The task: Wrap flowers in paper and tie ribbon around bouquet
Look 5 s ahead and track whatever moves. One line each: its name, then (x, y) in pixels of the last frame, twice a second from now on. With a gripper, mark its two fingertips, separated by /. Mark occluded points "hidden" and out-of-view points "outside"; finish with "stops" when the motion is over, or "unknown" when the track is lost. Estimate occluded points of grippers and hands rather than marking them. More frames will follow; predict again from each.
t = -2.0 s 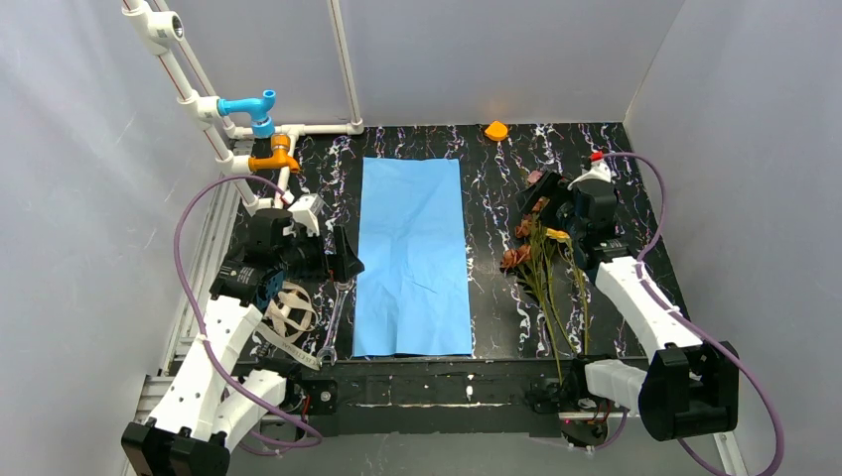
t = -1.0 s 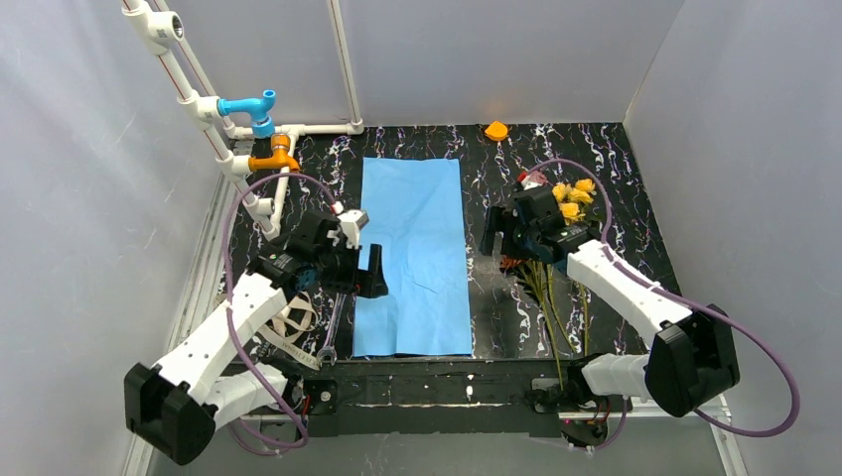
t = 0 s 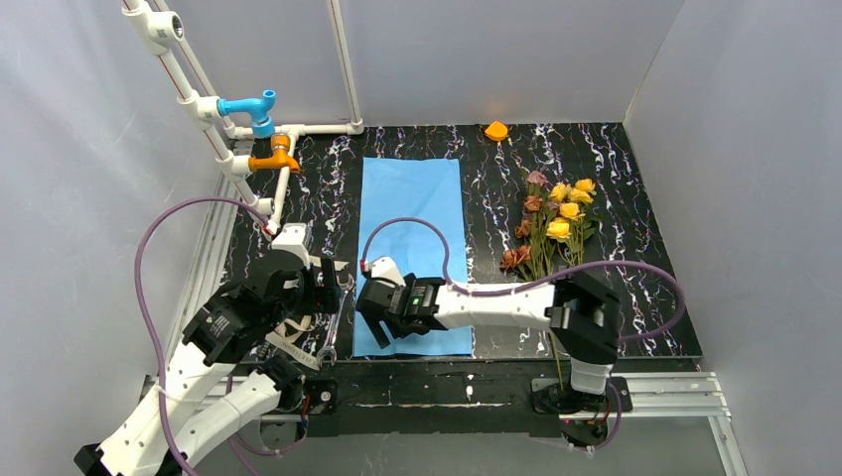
blue wrapping paper: (412, 256) (414, 255) (415, 253) (424, 246) (436, 236) (441, 232) (441, 230) (442, 230) (442, 230) (437, 232) (414, 245)
robot's left gripper: (304, 288)/(341, 288) (302, 287)/(339, 287) (302, 287)/(339, 287) (306, 288)/(345, 288) (339, 295)/(371, 292) (348, 297)/(381, 292) (366, 261)/(391, 252) (382, 246)/(402, 239) (389, 236)/(403, 231) (404, 232)/(405, 232) (395, 222)/(396, 221)
robot's right gripper: (386, 332)/(416, 313) (395, 330)/(415, 318) (406, 322)/(406, 322) (402, 294)/(402, 294) (428, 277)/(428, 277) (464, 257)/(464, 257) (478, 255)/(478, 255) (480, 254)/(480, 254) (478, 251)/(478, 251) (478, 253)/(478, 253) (499, 217)/(499, 217)

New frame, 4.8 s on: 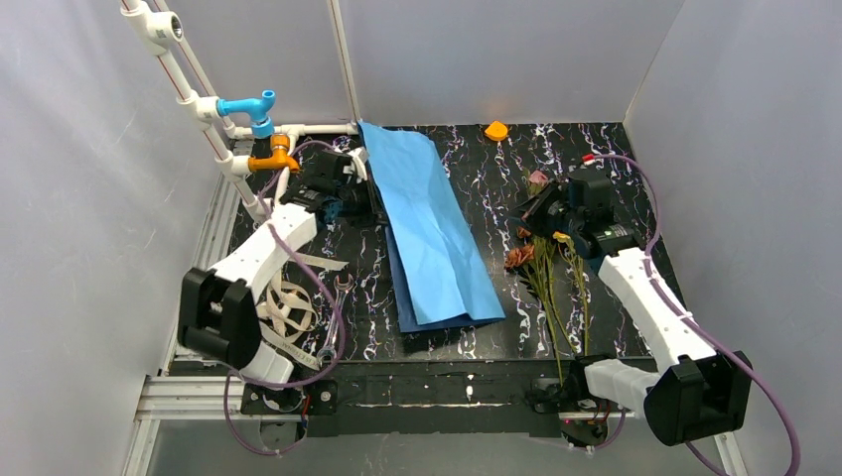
blue wrapping paper: (429, 231) (396, 262) (415, 247) (426, 254) (436, 262) (443, 261) (444, 255) (440, 252) (430, 250) (427, 265) (423, 271)
white pipe frame with taps: (234, 129) (227, 138) (278, 133) (285, 132) (288, 131) (266, 131) (233, 132) stops
robot's left gripper: (390, 221)/(391, 221) (383, 226)/(385, 226) (428, 232)/(430, 231) (438, 229)/(439, 228) (423, 263)/(424, 263) (381, 256)/(382, 256) (359, 252)/(360, 251) (358, 283)/(359, 282) (357, 311)/(358, 310) (349, 317)/(350, 316) (339, 322)/(345, 316)
robot's right gripper: (507, 214)/(507, 214) (467, 208)/(491, 213) (437, 237)/(463, 236) (447, 241)/(462, 241) (460, 249)/(460, 249) (529, 240)/(529, 240) (526, 241)/(526, 241) (526, 209)/(526, 209) (509, 212)/(509, 212) (510, 225)/(510, 225) (502, 219)/(532, 225)

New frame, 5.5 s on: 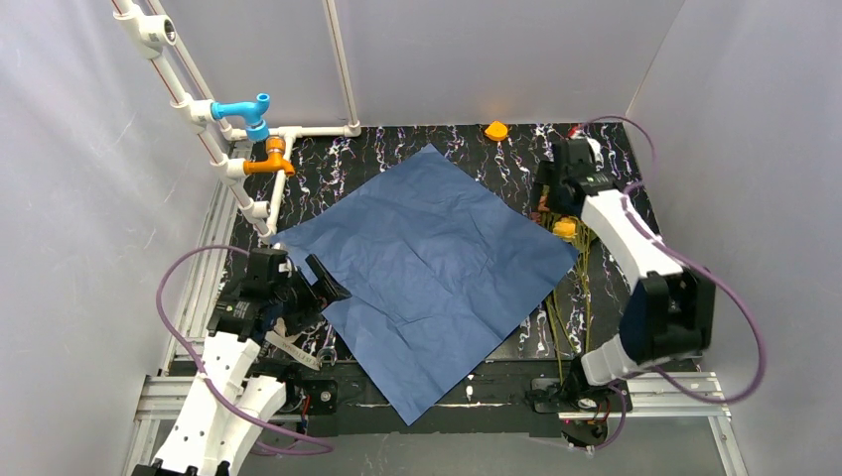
orange flower stem: (537, 274) (537, 274) (540, 267) (550, 216) (559, 163) (552, 208) (545, 254) (543, 267) (542, 253) (504, 215) (447, 167)
pink flower stem: (546, 247) (546, 247) (548, 242) (563, 180) (579, 112) (569, 163) (558, 214) (555, 229) stops
robot's left gripper: (323, 317)/(350, 293) (315, 287)/(349, 278) stops
robot's right gripper: (540, 204)/(576, 212) (530, 215)/(560, 221) (539, 218)/(548, 219) (562, 145)/(562, 145) (602, 65)/(602, 65) (587, 98)/(587, 98) (551, 189)/(588, 184) (534, 227)/(567, 231) (528, 242)/(543, 243) (538, 218)/(538, 218) (503, 149)/(503, 149)

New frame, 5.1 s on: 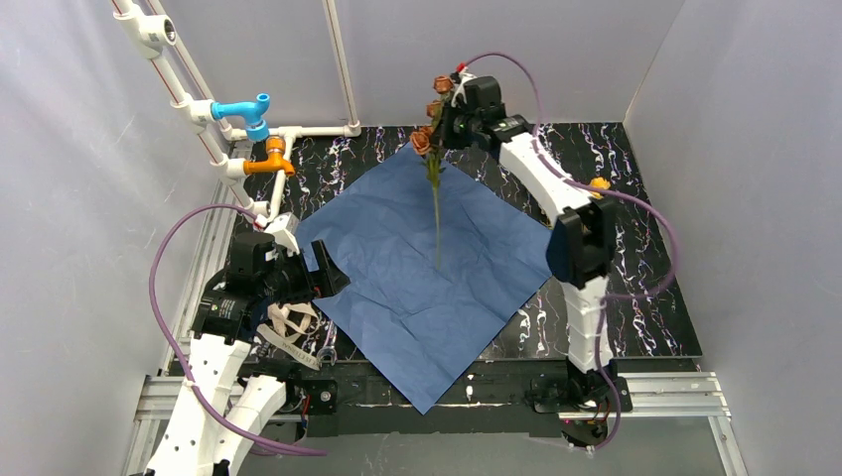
orange flower stem: (433, 155) (419, 170) (415, 166) (419, 169) stops
pink flower stem: (553, 226) (553, 226) (553, 226) (553, 226) (553, 226) (553, 226) (553, 225) (554, 219) (555, 209) (557, 194) (566, 114)
robot's right gripper: (430, 141)/(430, 141) (415, 155)/(415, 155) (411, 156)/(411, 156) (404, 157)/(426, 156) (454, 99)/(489, 100) (543, 217)/(573, 222) (554, 230)/(567, 231) (554, 206)/(573, 208) (555, 212)/(564, 212) (564, 174)/(564, 174) (553, 114)/(553, 114)

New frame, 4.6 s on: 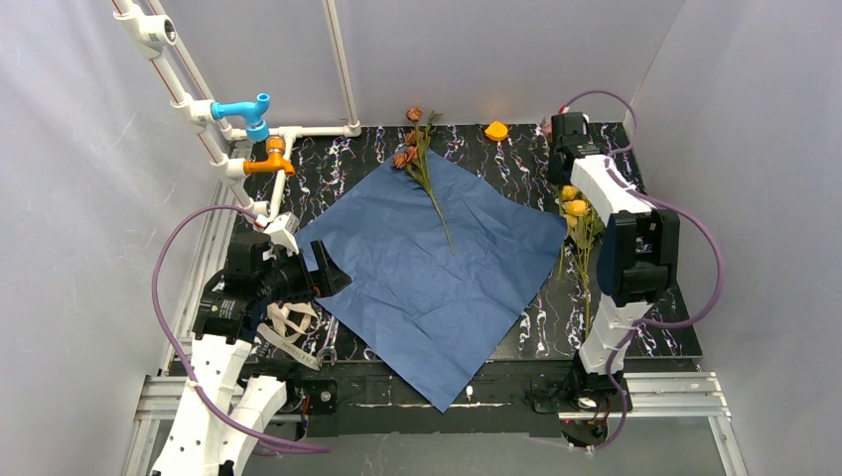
pink flower stem: (559, 185) (567, 103) (441, 149) (422, 159) (426, 163) (430, 172) (434, 177) stops
yellow flower stem: (583, 243) (583, 243) (583, 243) (583, 243) (583, 243) (583, 243) (583, 243) (583, 243) (590, 226) (602, 192) (615, 159)
robot's right gripper: (563, 181)/(563, 181) (566, 116)/(566, 116) (440, 157)/(440, 157) (426, 158)/(426, 158) (429, 172)/(429, 172) (431, 177)/(438, 179) (425, 170)/(453, 175) (541, 185)/(575, 195) (584, 222)/(616, 236) (590, 234)/(590, 234) (641, 146)/(641, 146)

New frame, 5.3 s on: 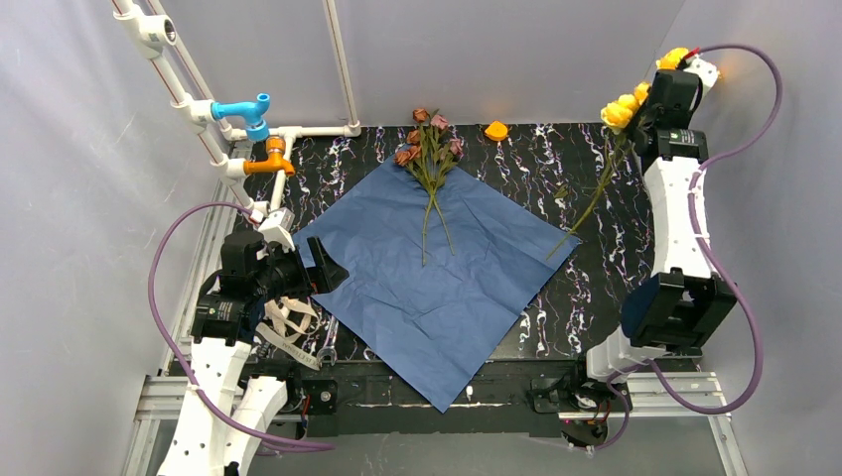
yellow flower stem: (622, 139) (488, 143) (437, 167) (426, 170) (423, 167) (419, 166) (410, 171) stops
robot's left gripper: (316, 276)/(348, 271) (315, 276)/(348, 271) (315, 276)/(348, 271) (315, 276)/(348, 271) (316, 276)/(348, 271) (315, 276)/(347, 270) (314, 275)/(346, 270) (317, 275)/(348, 269) (355, 306)/(383, 301) (353, 348)/(379, 338) (358, 339)/(375, 330)
robot's right gripper: (640, 128)/(640, 128) (483, 112)/(483, 112) (433, 163)/(433, 163) (426, 152)/(426, 152) (421, 149)/(421, 149) (422, 143)/(427, 143) (416, 143)/(437, 142) (443, 152)/(473, 152) (488, 282)/(514, 294) (497, 313)/(518, 327) (499, 312)/(509, 319)

